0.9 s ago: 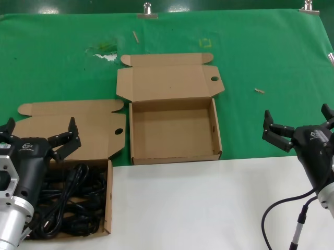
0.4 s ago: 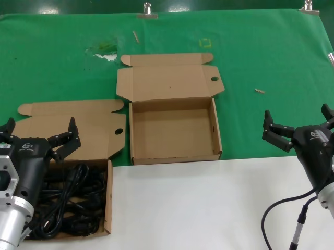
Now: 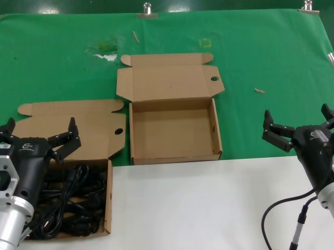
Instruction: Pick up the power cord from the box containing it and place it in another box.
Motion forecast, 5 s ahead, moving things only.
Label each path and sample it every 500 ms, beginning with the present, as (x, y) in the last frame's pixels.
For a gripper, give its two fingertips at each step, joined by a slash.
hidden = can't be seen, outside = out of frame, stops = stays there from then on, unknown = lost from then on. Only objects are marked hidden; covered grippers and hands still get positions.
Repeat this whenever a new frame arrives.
left gripper: (11, 119)/(73, 118) (11, 119)/(73, 118) (8, 118)/(70, 117) (3, 113)/(58, 111) (1, 130)/(52, 138) (2, 165)/(55, 187) (7, 179)/(60, 206) (17, 184)/(67, 213) (22, 188)/(70, 219) (28, 190)/(68, 216) (40, 195)/(62, 210)
right gripper: (267, 110)/(325, 105) (267, 110)/(325, 105) (268, 108)/(321, 102) (273, 104)/(312, 100) (280, 101)/(303, 98) (287, 100)/(296, 98) (290, 99)/(293, 98) stops

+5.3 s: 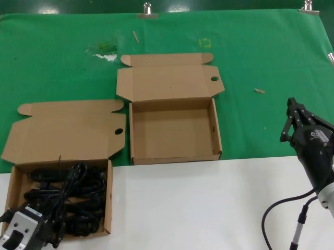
bundled black power cord: (61, 199) (56, 195) (49, 133) (124, 124) (160, 127) (155, 132) (153, 134) stops
left gripper: (47, 201)/(57, 207) (45, 197)/(54, 203) (40, 133)/(50, 137) (118, 124)/(127, 129) (154, 124)/(162, 129) (154, 123)/(162, 129) (149, 119)/(167, 131) (140, 113)/(173, 134) (133, 107)/(177, 131) (125, 98)/(174, 118) (115, 94)/(166, 110)
right gripper: (290, 99)/(293, 98) (290, 99)/(293, 98) (290, 99)/(293, 98) (290, 99)/(293, 98) (290, 99)/(293, 98) (290, 99)/(293, 98) (290, 99)/(293, 98) (288, 99)/(294, 98) (283, 100)/(299, 98) (274, 103)/(310, 99) (269, 106)/(318, 101)

